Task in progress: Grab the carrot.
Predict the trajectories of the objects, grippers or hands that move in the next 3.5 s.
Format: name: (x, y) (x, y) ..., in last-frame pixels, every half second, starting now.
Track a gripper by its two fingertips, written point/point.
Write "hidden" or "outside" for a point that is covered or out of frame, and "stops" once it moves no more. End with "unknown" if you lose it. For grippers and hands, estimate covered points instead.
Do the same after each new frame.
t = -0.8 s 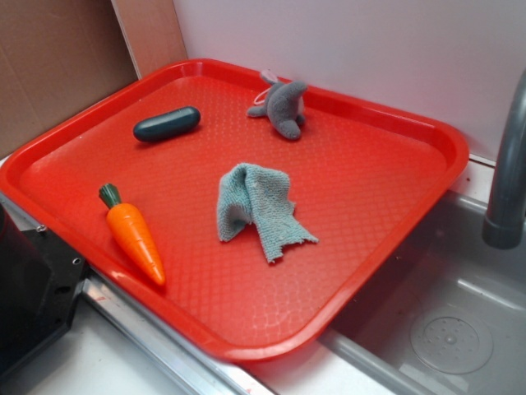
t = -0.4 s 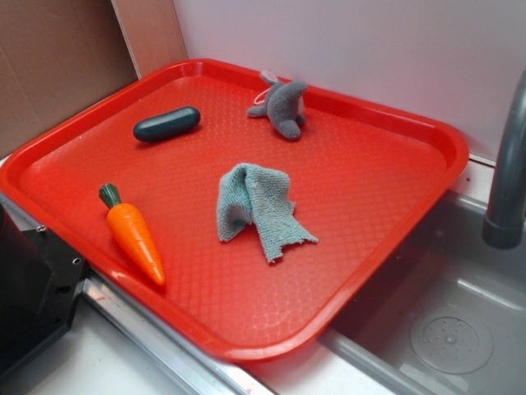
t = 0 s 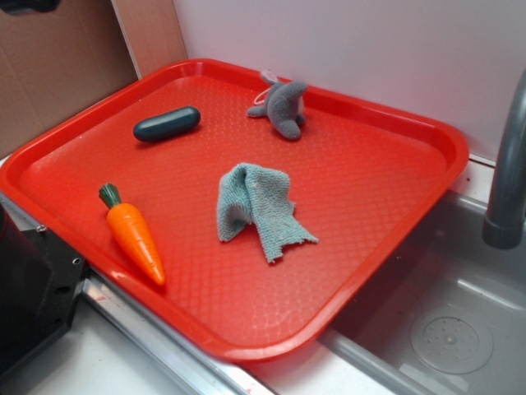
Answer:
orange toy carrot: (133, 235) (133, 235) (133, 235) (133, 235) (141, 232) (147, 216) (140, 150) (134, 83)
robot's right gripper: outside/(41, 8) (24, 105)/(105, 87) (81, 183)/(157, 165) (98, 226)/(171, 211) (110, 238)/(179, 223) (124, 235)/(172, 225) (130, 198)/(178, 196) (145, 85)/(186, 82)

